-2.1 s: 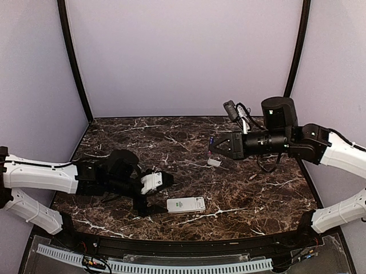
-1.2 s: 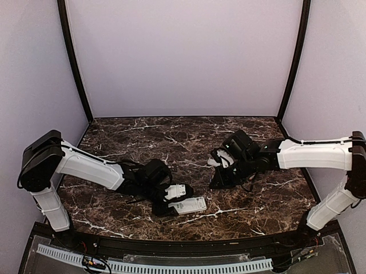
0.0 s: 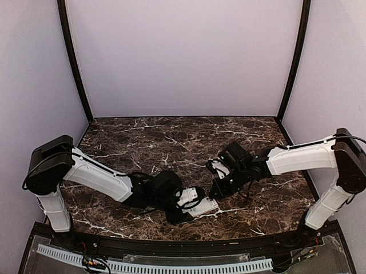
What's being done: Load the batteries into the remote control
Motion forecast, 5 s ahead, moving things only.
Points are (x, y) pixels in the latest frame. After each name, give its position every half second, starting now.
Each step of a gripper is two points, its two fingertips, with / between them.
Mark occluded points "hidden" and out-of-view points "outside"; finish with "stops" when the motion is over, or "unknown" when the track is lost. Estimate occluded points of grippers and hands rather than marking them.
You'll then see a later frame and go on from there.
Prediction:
robot's right gripper: (210, 197)/(211, 196) (211, 200)/(211, 200) (212, 202)/(213, 202) (214, 201)/(215, 200) (213, 199)/(214, 198) (213, 199)/(214, 199) (214, 201)/(215, 201) (215, 203)/(216, 202) (215, 205)/(218, 203) (218, 199)/(222, 197) (211, 192)/(215, 191)

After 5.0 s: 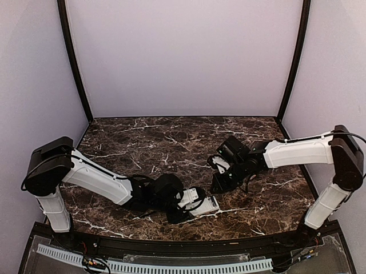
robot's right gripper: (211, 192)/(215, 191) (209, 193)/(211, 192) (209, 194)/(210, 193) (209, 195)/(210, 195) (210, 196)/(211, 196) (212, 199)/(213, 199) (213, 200)/(217, 198) (211, 201)/(219, 198) (213, 201)/(216, 200) (212, 201)/(219, 199) (228, 163)/(237, 160)

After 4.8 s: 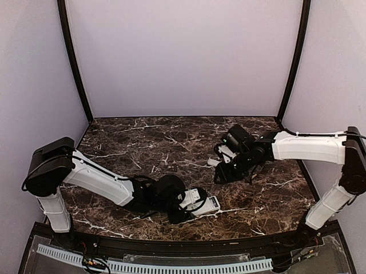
copper and black battery: (253, 177) (253, 177) (253, 177) (253, 177) (253, 177) (253, 177) (253, 177) (250, 177) (219, 177) (215, 187) (216, 202)
robot's left gripper: (189, 204)/(193, 217) (189, 201)/(195, 218) (184, 203)/(189, 222) (182, 202)/(187, 221) (182, 202)/(187, 221) (182, 202)/(187, 221) (182, 201)/(187, 220) (182, 201)/(187, 220) (181, 196)/(186, 216) (180, 197)/(186, 216) (183, 203)/(189, 221)
robot's right gripper: (215, 181)/(224, 179) (240, 153)/(245, 141) (251, 170)/(249, 159) (242, 154)/(244, 145) (253, 160)/(262, 164) (251, 172)/(261, 177) (248, 174)/(255, 176) (248, 176)/(248, 176) (216, 175)/(216, 175) (215, 190)/(215, 190) (213, 203)/(214, 203)

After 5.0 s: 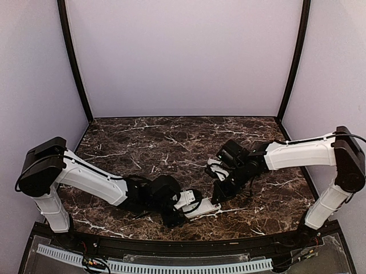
robot's right gripper: (213, 203)/(213, 202) (215, 202)/(216, 202) (216, 202)/(217, 202) (217, 203)/(217, 202) (215, 203)/(216, 203) (213, 203)/(216, 202) (211, 188)/(214, 186) (218, 198)/(217, 192) (217, 208)/(215, 203) (217, 212)/(216, 209) (217, 211)/(216, 208)

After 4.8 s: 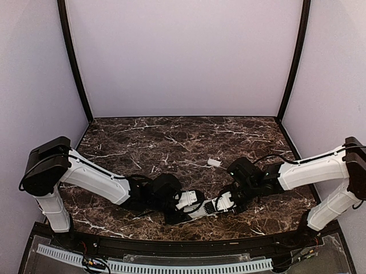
robot's right gripper: (217, 211)/(216, 208) (216, 210)/(216, 208) (213, 210)/(213, 209) (212, 209)/(211, 206) (215, 179)/(215, 177) (222, 172)/(222, 172) (216, 204)/(216, 204) (215, 206)/(215, 206) (213, 203)/(213, 203) stops

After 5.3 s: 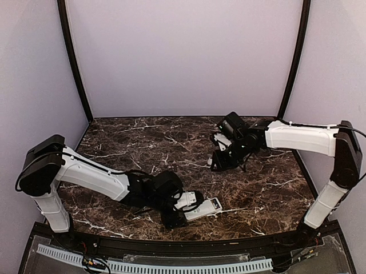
white battery cover: (214, 163) (214, 163) (214, 163) (211, 161) (201, 160) (189, 166) (184, 178) (181, 177) (180, 171) (185, 163) (184, 161)
robot's left gripper: (184, 205)/(187, 226) (176, 173)/(184, 194) (174, 171)/(182, 192) (173, 171)/(182, 192) (169, 162)/(177, 184) (169, 154)/(169, 179) (178, 164)/(176, 180) (177, 172)/(176, 179) (176, 173)/(176, 177) (179, 165)/(179, 168) (178, 166)/(178, 168)
robot's right gripper: (212, 169)/(218, 168) (209, 159)/(214, 155) (212, 166)/(213, 164) (211, 167)/(211, 167) (200, 146)/(200, 146) (188, 175)/(188, 175) (183, 182)/(183, 182) (181, 181)/(181, 181) (181, 178)/(181, 175) (194, 161)/(193, 146) (187, 163)/(187, 157)

